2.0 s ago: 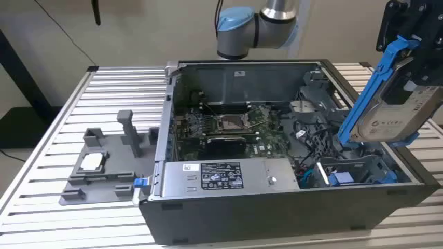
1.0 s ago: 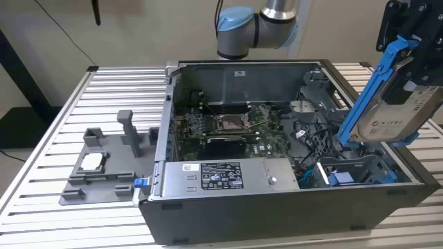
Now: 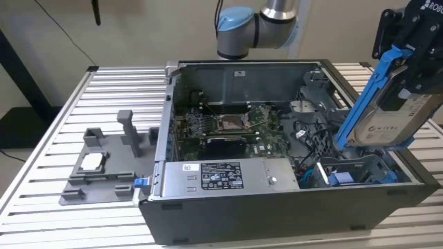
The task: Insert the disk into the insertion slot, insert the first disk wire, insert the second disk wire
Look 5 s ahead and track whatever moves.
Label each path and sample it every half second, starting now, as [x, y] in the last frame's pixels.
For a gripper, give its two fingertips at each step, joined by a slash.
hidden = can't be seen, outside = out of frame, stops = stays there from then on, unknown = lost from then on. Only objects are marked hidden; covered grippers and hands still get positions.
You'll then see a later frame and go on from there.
hard disk in blue caddy: [397, 103] [393, 108] [389, 113] [386, 118] [382, 123] [379, 127] [376, 132] [374, 136] [371, 140] [368, 144] [366, 148]
gripper: [378, 98]/[388, 109] [375, 103]/[385, 113] [371, 107]/[381, 118] [368, 112]/[378, 123] [365, 117]/[374, 128] [363, 122]/[371, 133] [360, 126]/[369, 137] [358, 129]/[366, 140] [355, 133]/[363, 144] [353, 137]/[361, 148] [350, 141]/[358, 152]

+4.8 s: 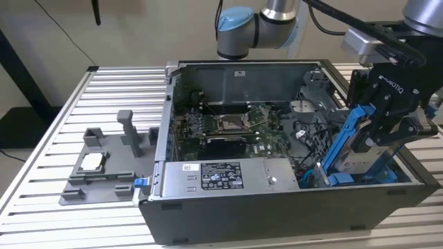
hard disk in blue caddy: [366, 147] [365, 150] [363, 153] [362, 155] [362, 156] [360, 160] [347, 183] stops
gripper: [351, 139]/[359, 150] [349, 143]/[356, 154] [346, 147]/[354, 158] [344, 150]/[351, 161] [344, 151]/[351, 162] [344, 151]/[350, 162] [343, 149]/[352, 164] [342, 147]/[353, 165] [345, 143]/[356, 161] [348, 138]/[360, 156] [355, 136]/[368, 154]

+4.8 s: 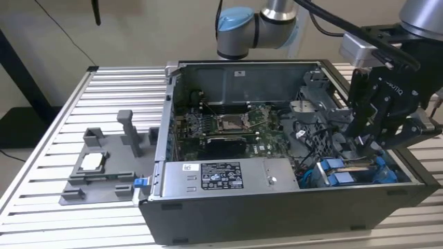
gripper: [351, 136]/[364, 154] [360, 136]/[372, 153] [363, 133]/[377, 150] [364, 129]/[378, 146] [363, 124]/[377, 141] [361, 124]/[376, 140] [360, 125]/[375, 141] [360, 125]/[374, 141] [360, 126]/[374, 141] [364, 131]/[369, 136] [365, 132]/[368, 136]

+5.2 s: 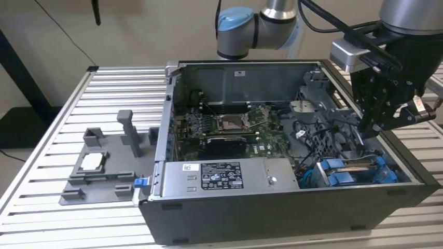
gripper: [365, 132]/[368, 136] [364, 132]/[368, 136] [362, 134]/[366, 138] [363, 136]/[367, 140] [364, 138]/[368, 142] stops

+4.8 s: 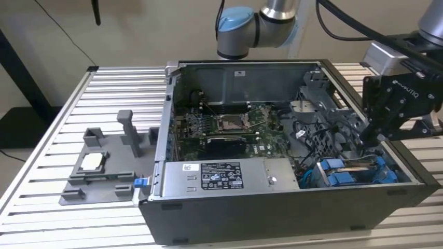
gripper: [365, 141]/[369, 145] [362, 142]/[365, 146] [362, 143]/[365, 147] [361, 144]/[364, 148] [362, 145]/[365, 150] [362, 148]/[365, 152] [365, 151]/[367, 155] stops

